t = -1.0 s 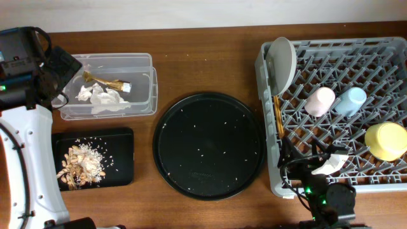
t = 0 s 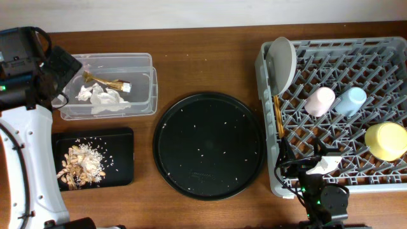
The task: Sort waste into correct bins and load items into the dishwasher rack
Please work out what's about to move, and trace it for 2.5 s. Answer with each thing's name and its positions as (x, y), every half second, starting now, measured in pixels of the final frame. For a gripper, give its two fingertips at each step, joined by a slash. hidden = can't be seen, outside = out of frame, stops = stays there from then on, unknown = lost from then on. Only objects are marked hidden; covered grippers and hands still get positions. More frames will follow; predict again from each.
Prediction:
robot's left gripper: (44, 92)/(69, 62) (72, 122)/(101, 98) (101, 167)/(131, 153) (102, 146)/(136, 143) (104, 144)/(139, 146) (104, 144)/(139, 146)

